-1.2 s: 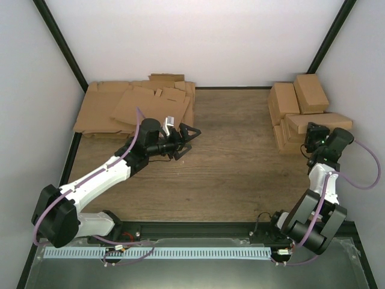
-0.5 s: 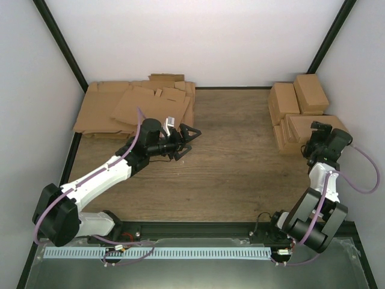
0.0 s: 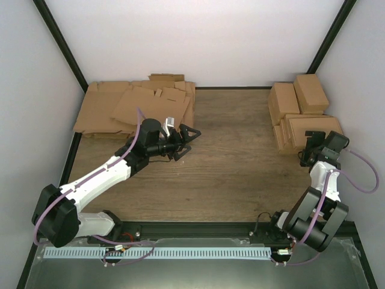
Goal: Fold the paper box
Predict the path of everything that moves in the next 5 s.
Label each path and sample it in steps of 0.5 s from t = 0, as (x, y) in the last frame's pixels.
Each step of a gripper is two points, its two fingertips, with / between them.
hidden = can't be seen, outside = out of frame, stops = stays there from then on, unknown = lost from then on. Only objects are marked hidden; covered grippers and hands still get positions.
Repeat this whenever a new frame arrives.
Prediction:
folded brown cardboard box: (316, 133) (317, 130) (317, 129) (316, 128) (316, 128) (316, 128) (316, 128) (316, 127) stops
robot's right gripper: (309, 132)/(305, 154) (313, 127)/(311, 147) (312, 123)/(310, 144) (314, 125)/(313, 147) (318, 151)/(318, 152) (311, 162)/(311, 162) (317, 154)/(317, 154) (321, 144)/(317, 160) (321, 147)/(320, 153) (319, 142)/(317, 154) (321, 139)/(318, 154)

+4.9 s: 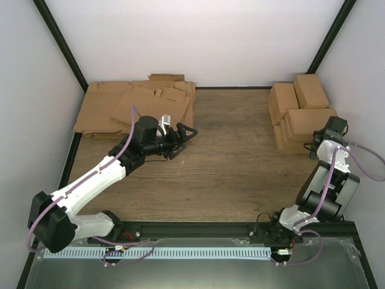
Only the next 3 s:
robot's left gripper: (186, 145)/(197, 132) (183, 147)/(196, 136) (173, 144)/(190, 144) (141, 144)/(162, 146) (118, 147)/(141, 145) stops
robot's right gripper: (320, 139)/(318, 154) (308, 134)/(314, 151) (242, 146)/(261, 145) (251, 142)/(272, 144) (253, 145)/(273, 149) (250, 147)/(270, 151) (249, 147)/(269, 150)

